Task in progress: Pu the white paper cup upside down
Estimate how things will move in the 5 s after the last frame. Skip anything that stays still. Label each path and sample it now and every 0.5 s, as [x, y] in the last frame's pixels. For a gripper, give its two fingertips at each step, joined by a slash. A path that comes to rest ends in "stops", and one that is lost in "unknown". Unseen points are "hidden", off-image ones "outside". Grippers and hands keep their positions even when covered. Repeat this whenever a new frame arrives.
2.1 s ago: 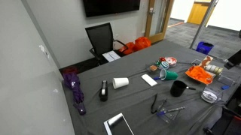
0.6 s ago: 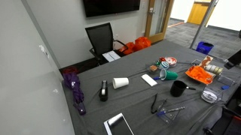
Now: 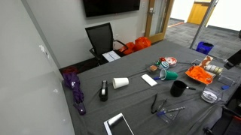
gripper: outside/[228, 66] [230, 69]/[211, 73] [202, 71]/[184, 67] [182, 69]/[166, 62] [170, 66]/[158, 58] [168, 66]/[156, 57] [153, 68]/[144, 59] [146, 68]/[137, 62] [146, 68]/[137, 62] [144, 73]/[137, 67] [138, 80]/[132, 74]

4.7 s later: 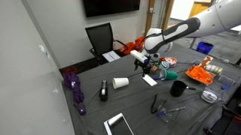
white paper cup: [120, 83] [120, 83] [120, 83] [120, 83] [120, 83] [121, 84] [121, 85] [121, 84] [121, 83] [121, 79] [126, 74]
gripper: [143, 76]/[136, 70] [136, 80]/[131, 74] [133, 82]/[128, 76] [132, 84]/[126, 77] [132, 85]/[126, 79] [130, 86]/[124, 80] [130, 87]/[124, 81] [129, 87]/[125, 83] [129, 86]/[125, 82] [128, 80]/[124, 76] [133, 74]/[128, 69]

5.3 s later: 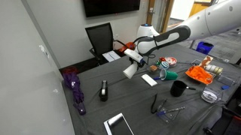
gripper: [138, 69]/[132, 66] [141, 66]/[134, 64] [138, 69]/[131, 67] [136, 69]/[130, 68] [133, 66]/[128, 66] [132, 62]/[126, 63] [132, 62]/[127, 63] [132, 61]/[127, 62] [133, 63]/[128, 64] [131, 64]/[126, 65] [131, 66]/[126, 68]

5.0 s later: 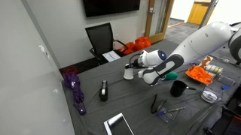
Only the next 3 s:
white paper cup: [129, 72] [130, 72] [129, 74] [129, 76] stops
gripper: [131, 66]/[126, 68] [134, 68]/[127, 71] [133, 70]/[126, 73] [130, 73]/[123, 76] [131, 71]/[124, 75] [133, 67]/[126, 70] [131, 64]/[124, 67]

